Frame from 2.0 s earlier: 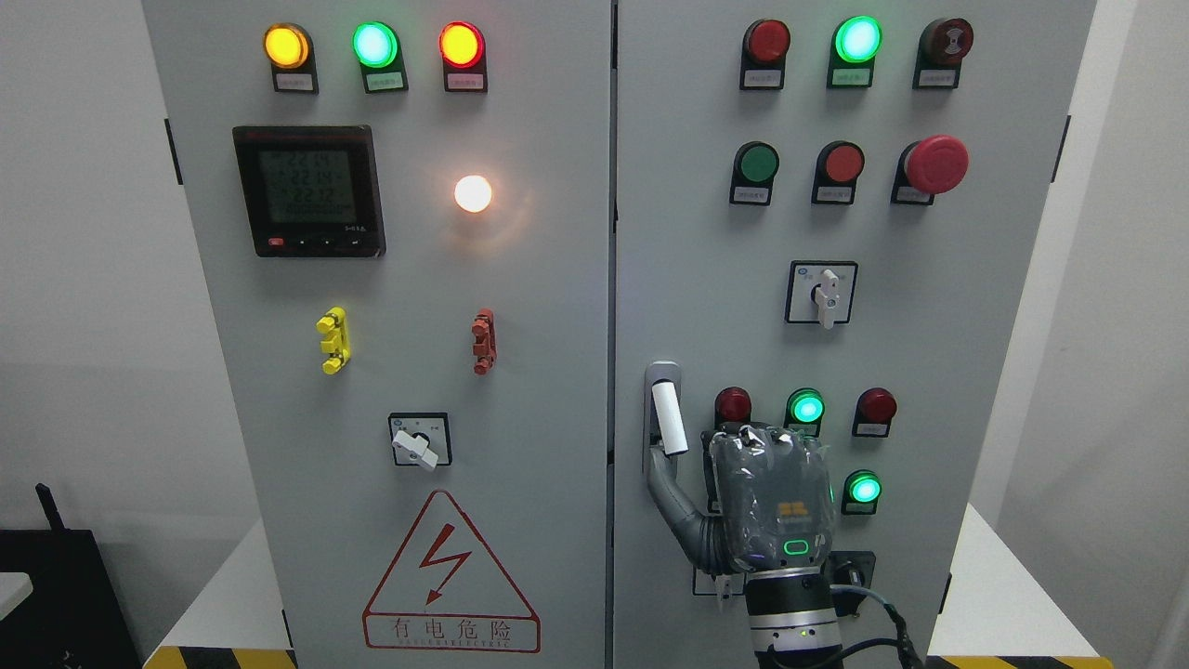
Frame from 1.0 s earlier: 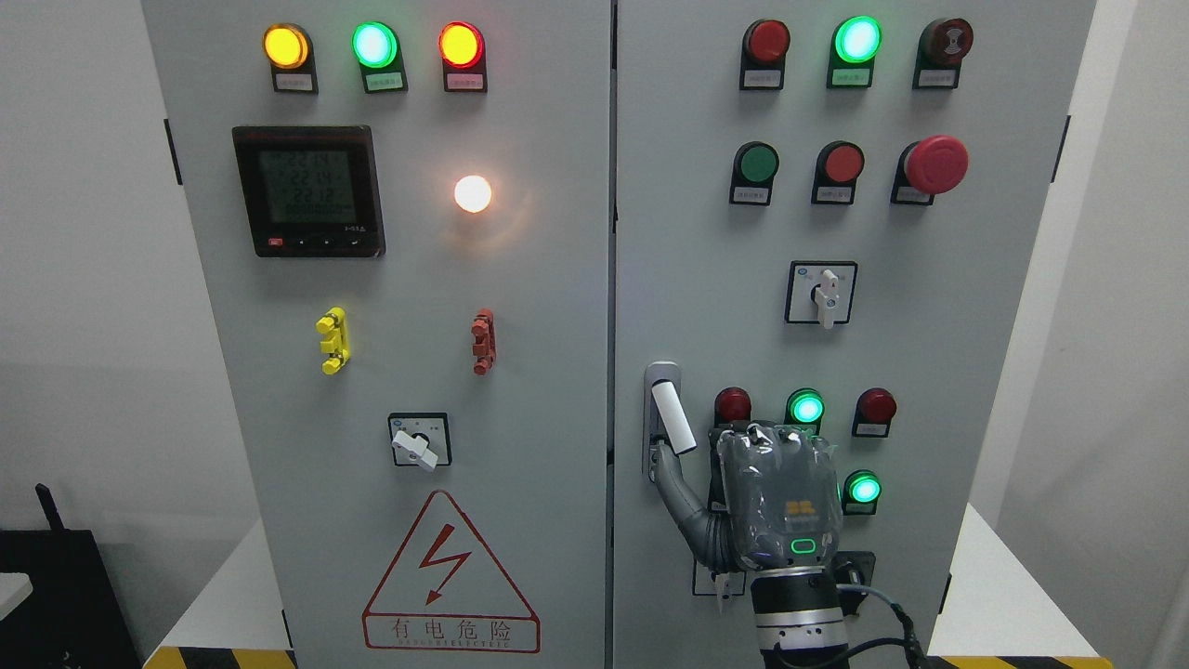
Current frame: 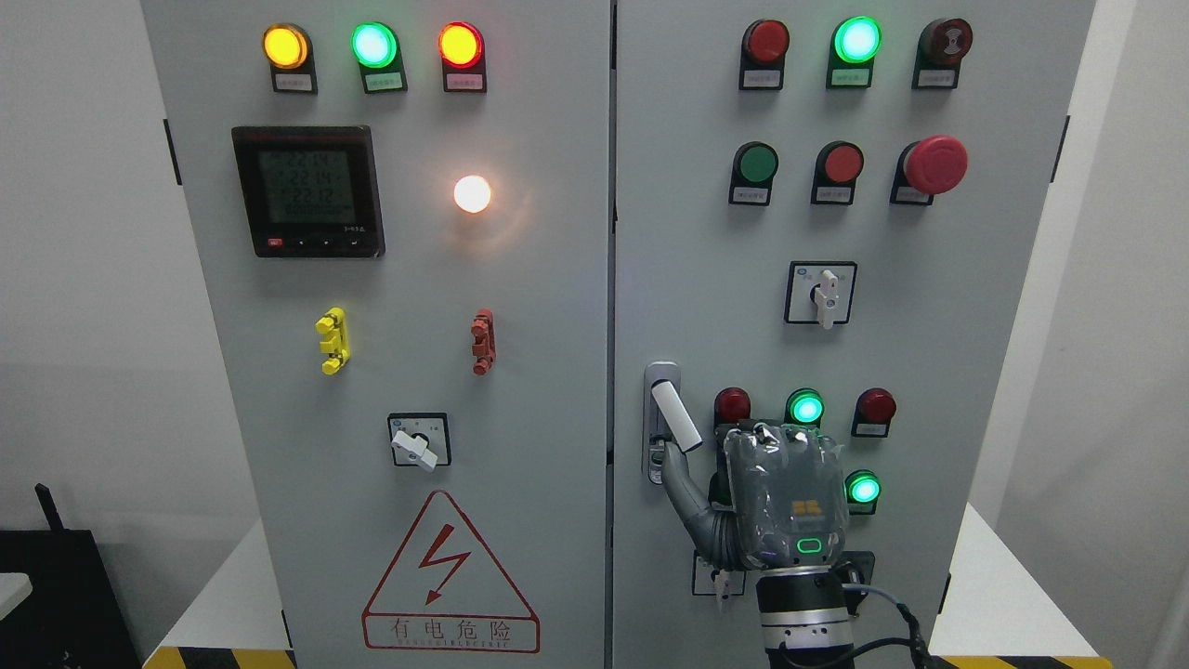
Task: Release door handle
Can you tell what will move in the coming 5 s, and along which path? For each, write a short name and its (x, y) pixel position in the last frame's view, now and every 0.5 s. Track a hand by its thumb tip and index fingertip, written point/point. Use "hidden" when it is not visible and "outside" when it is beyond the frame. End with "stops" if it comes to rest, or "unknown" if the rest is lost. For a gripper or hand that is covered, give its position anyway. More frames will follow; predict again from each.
robot hand: (671, 444)/(728, 492) (674, 445)/(732, 492) (677, 446)/(735, 492) (679, 445)/(738, 491) (681, 443)/(740, 490) (683, 442)/(742, 489) (686, 440)/(744, 488) (688, 438)/(746, 487) stops

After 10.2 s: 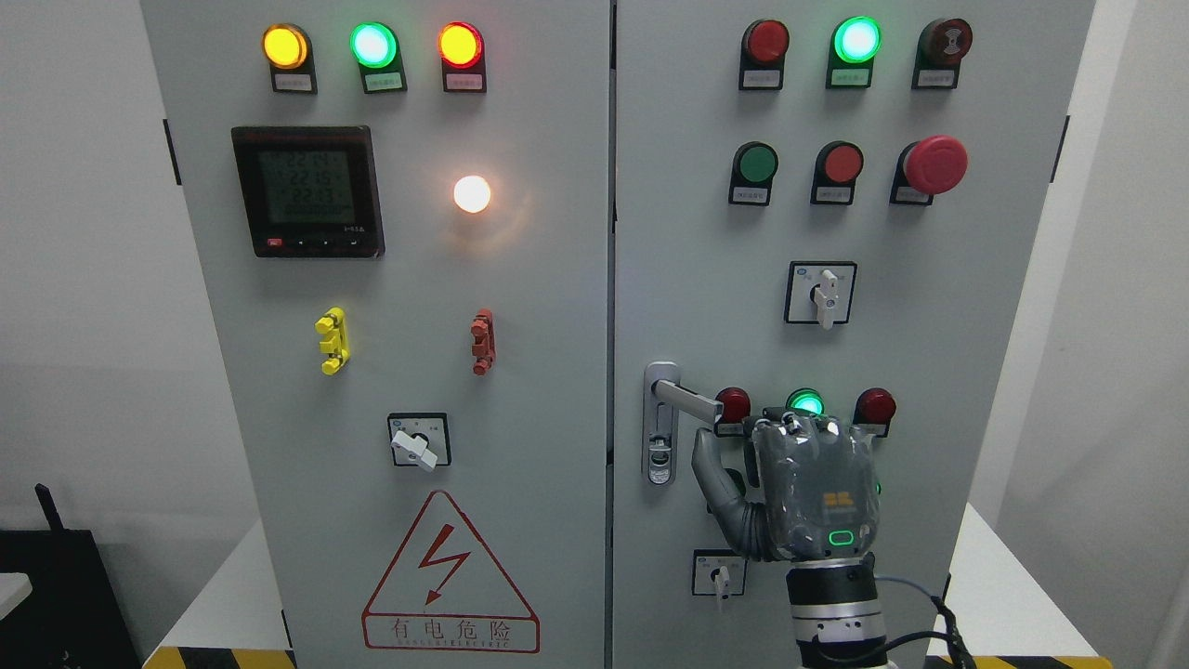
robot hand: (702, 433)/(752, 483) (704, 448)/(754, 498) (700, 470)/(755, 517) (703, 504)/(763, 543) (736, 544)/(794, 569) (766, 570)/(819, 584) (776, 576)/(823, 579) (766, 576)/(811, 561) (774, 590)/(796, 545) (807, 604)/(792, 516) (835, 588)/(818, 472)

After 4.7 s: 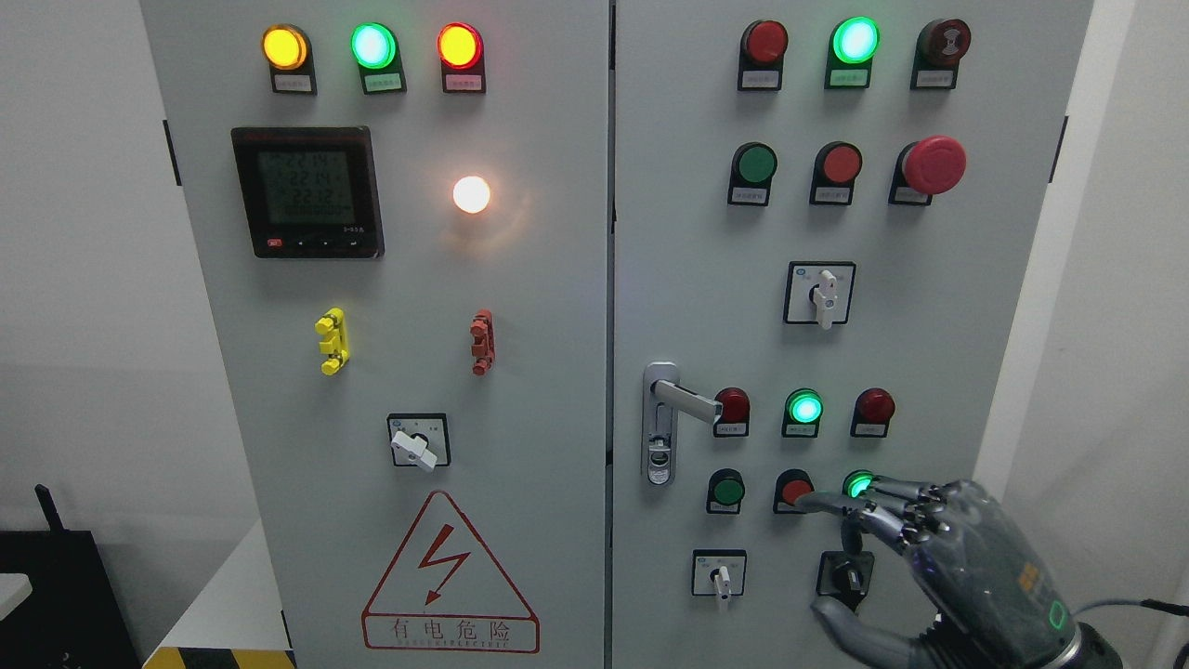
robot hand: (819, 604)/(795, 502) (842, 581)/(829, 458) (843, 558)/(832, 440) (823, 504)/(817, 424) (788, 489)/(795, 431) (771, 475)/(784, 427) (755, 466)/(773, 425) (741, 471)/(762, 435) (733, 456)/(754, 423) (727, 435)/(747, 405) (721, 415)/(740, 387)

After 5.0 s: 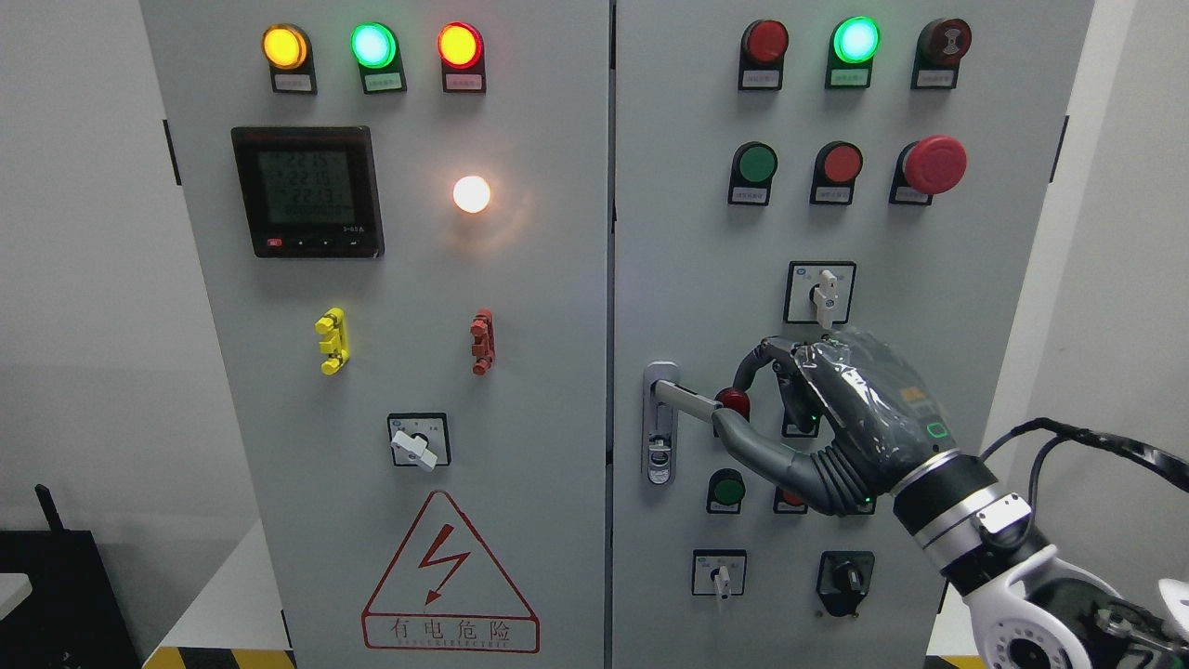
robot hand: (721, 414)/(739, 387) (706, 409)/(726, 383) (691, 403)/(713, 379) (689, 403)/(712, 379) (689, 403)/(713, 383) (689, 403)/(713, 383) (693, 407)/(717, 390) (695, 409)/(719, 395) stops

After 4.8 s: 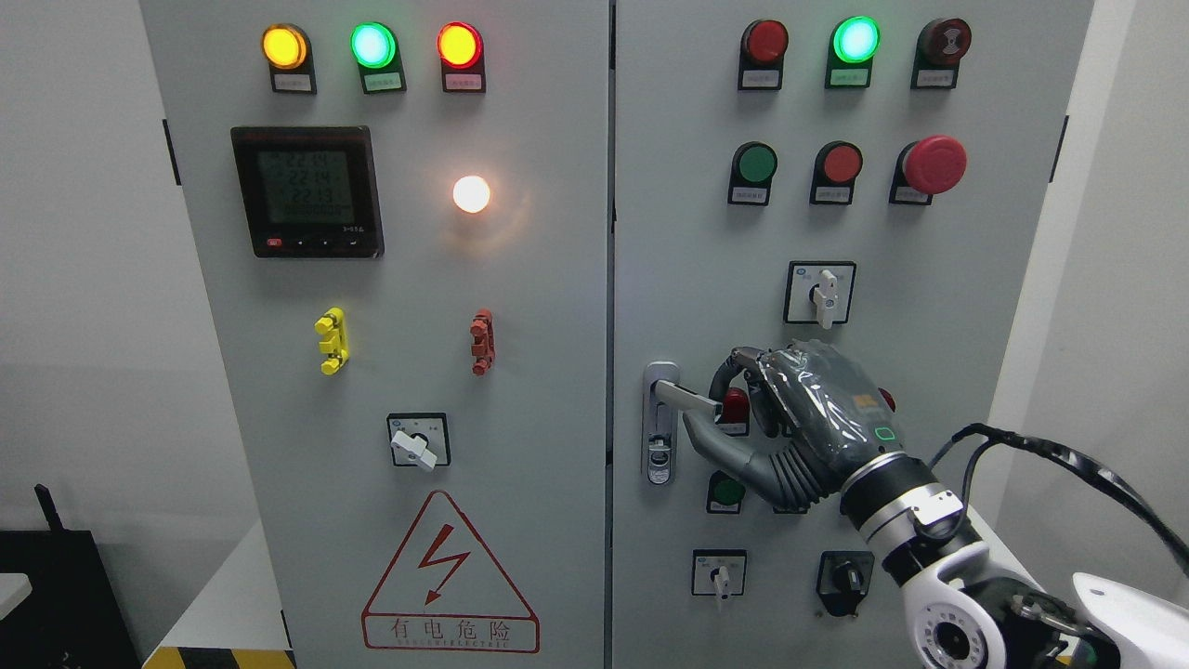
robot's right hand: (739, 430) (734, 430) (731, 431) (730, 435) (730, 435) (729, 439) (727, 440) (722, 441) stops

